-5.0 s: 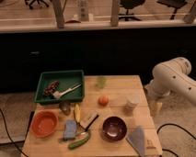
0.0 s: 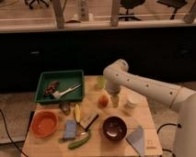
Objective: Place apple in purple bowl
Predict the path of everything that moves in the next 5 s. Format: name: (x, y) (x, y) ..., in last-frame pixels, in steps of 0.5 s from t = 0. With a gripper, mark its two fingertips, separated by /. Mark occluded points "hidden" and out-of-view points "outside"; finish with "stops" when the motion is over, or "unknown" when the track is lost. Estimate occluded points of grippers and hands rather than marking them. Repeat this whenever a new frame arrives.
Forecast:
robot's right gripper: (115, 108)/(107, 91) (114, 108)/(105, 92) (114, 108)/(104, 93) (114, 108)/(103, 93) (114, 108)/(103, 94) (114, 108)/(102, 94) stops

